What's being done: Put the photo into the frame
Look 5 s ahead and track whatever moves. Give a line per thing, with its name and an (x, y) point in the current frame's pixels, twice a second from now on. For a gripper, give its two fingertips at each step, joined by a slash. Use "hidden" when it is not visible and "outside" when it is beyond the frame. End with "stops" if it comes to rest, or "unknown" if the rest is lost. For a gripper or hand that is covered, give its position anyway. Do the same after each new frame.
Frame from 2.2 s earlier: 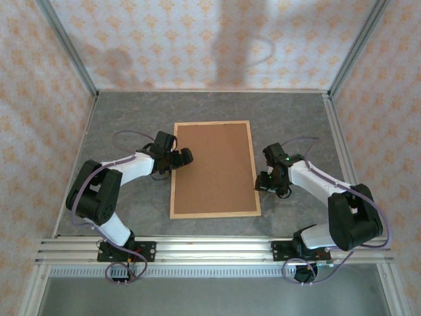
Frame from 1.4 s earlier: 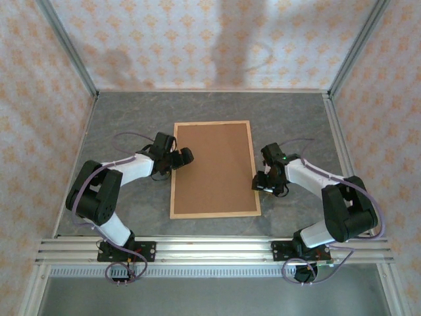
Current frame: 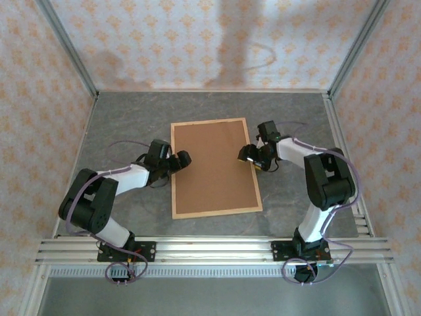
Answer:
robot's left gripper: (173, 168)/(189, 160) (175, 187)/(191, 180) (155, 151)/(176, 144) (167, 128)/(186, 126) (173, 132)/(191, 131) (174, 133)/(191, 131) (174, 133)/(191, 131) (174, 133)/(191, 131) (174, 133)/(192, 131) (175, 133)/(192, 131) (159, 123)/(179, 121)
robot's right gripper: (240, 159)/(253, 165) (231, 135)/(245, 140) (249, 153)/(266, 158) (249, 176)/(266, 184) (249, 179)/(263, 189) (246, 177)/(260, 187) (245, 178)/(258, 188) (244, 178)/(257, 188) (244, 177)/(256, 187) (244, 177)/(256, 187) (249, 150)/(269, 157)

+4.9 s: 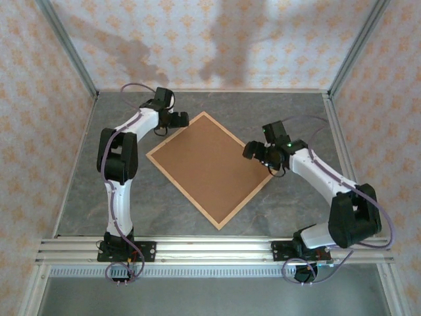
wooden picture frame: (212, 168) (212, 168) (212, 168) (214, 172) (217, 177) (219, 173) (221, 163) (221, 164) (212, 172) stops
robot's left gripper: (165, 124)/(184, 122) (146, 155)/(167, 146) (162, 177)/(180, 168) (170, 175)/(186, 167) (171, 173)/(182, 168) (178, 155)/(186, 153) (181, 142)/(186, 140) (181, 143)/(186, 142) (173, 153)/(176, 152) stops
robot's right gripper: (248, 154)/(266, 161) (240, 142)/(259, 146) (237, 144)/(255, 147) (240, 152)/(256, 155) (246, 171)/(261, 176) (249, 171)/(263, 177) (249, 168)/(263, 175) (251, 165)/(267, 172) (242, 176)/(255, 181) (254, 145)/(265, 148) (250, 145)/(258, 146)

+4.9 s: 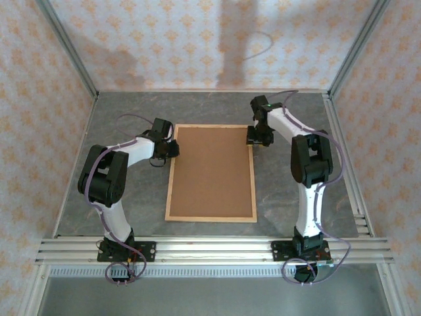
robot's right gripper: (251, 144)/(259, 145) (251, 150)/(258, 150) (250, 150)/(258, 150) (249, 150)/(256, 150) (248, 150)/(255, 150) (247, 151)/(253, 151) (246, 151)/(252, 151) (245, 152)/(252, 151) (243, 151)/(253, 150) (251, 147)/(258, 147) (250, 148)/(256, 148)

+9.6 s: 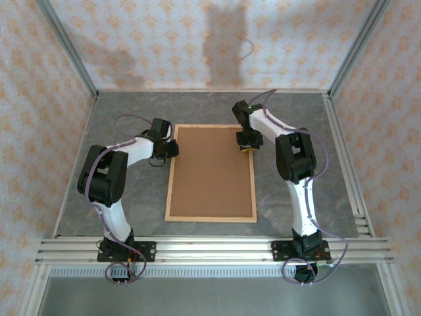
robot's right gripper: (245, 151)/(251, 150) (241, 151)/(249, 151) (240, 151)/(250, 151) (240, 153)/(252, 153) (251, 159)/(265, 160) (251, 179)/(261, 180) (250, 178)/(259, 179) (247, 179)/(255, 180) (246, 179)/(256, 180) (252, 175)/(261, 176) (251, 178)/(259, 179)

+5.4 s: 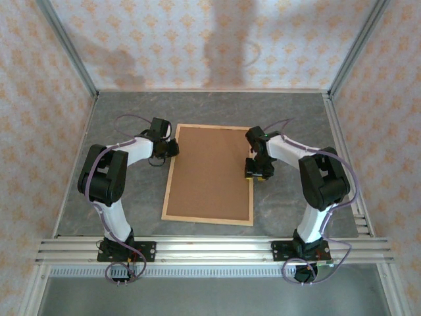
robot's right gripper: (249, 178)/(258, 179) (248, 179)/(258, 178) (248, 179)/(259, 177) (247, 179)/(258, 176) (243, 182)/(254, 182) (242, 182)/(253, 183) (240, 180)/(253, 179) (249, 194)/(259, 194) (249, 199)/(258, 200) (247, 200)/(256, 200) (245, 201)/(252, 201)

